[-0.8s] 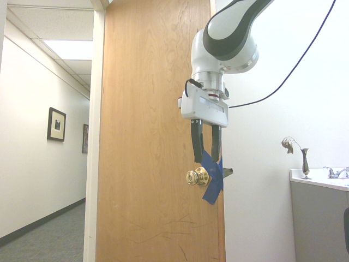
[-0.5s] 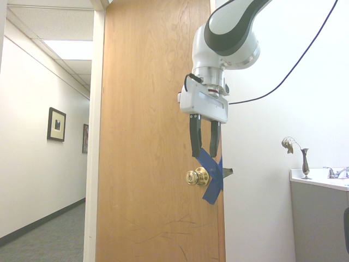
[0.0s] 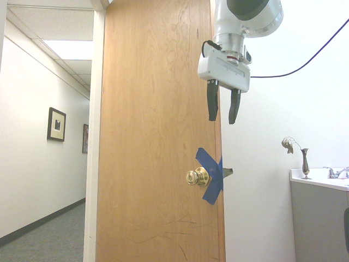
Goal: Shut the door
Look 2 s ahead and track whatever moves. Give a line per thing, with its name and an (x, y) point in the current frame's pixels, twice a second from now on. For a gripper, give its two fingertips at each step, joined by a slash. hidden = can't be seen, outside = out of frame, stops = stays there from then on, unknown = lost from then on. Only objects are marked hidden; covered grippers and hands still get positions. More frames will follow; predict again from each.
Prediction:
wooden door: (160, 132) (160, 132) (155, 132) (129, 134) (114, 134)
robot gripper: (212, 121)/(231, 124) (235, 123)/(255, 126) (239, 127)/(261, 129) (174, 132)/(197, 137) (135, 135)/(159, 141)

